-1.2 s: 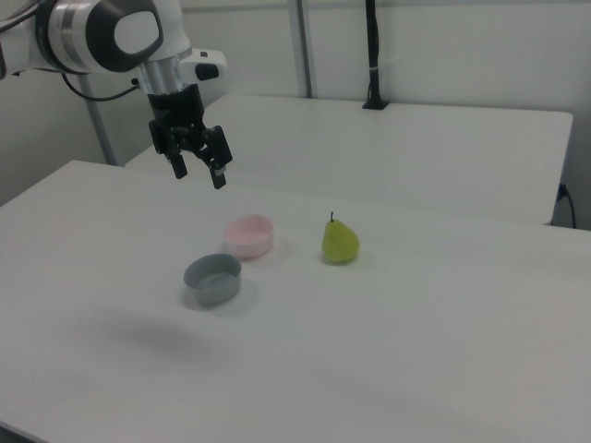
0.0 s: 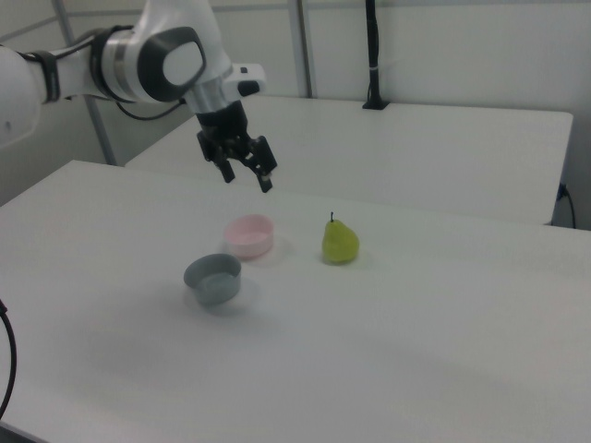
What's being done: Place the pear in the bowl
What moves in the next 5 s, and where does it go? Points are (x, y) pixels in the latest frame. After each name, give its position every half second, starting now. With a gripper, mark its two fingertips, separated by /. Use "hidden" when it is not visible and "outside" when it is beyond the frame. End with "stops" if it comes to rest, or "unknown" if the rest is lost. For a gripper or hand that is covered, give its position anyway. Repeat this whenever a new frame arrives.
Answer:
green pear: (340, 242) (340, 242) (341, 242) (342, 243) (341, 232) (338, 208) (335, 185) (292, 181) (243, 182) (237, 197) (242, 216)
gripper: (267, 188)/(233, 180) (321, 216)/(288, 206) (349, 240)/(318, 230) (360, 247)/(328, 237) (359, 249)/(332, 240) (360, 241)/(333, 232) (355, 195)/(327, 187) (302, 167)/(275, 159) (248, 181)/(222, 173) (251, 209)/(226, 201) (258, 224)/(234, 216)

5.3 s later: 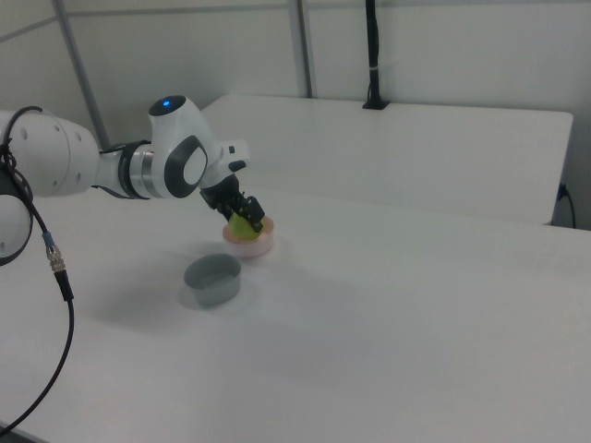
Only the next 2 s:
gripper: (259, 228)/(235, 220) (261, 228)/(234, 219) (265, 213)/(237, 204) (259, 187)/(229, 178) (233, 183)/(195, 178)

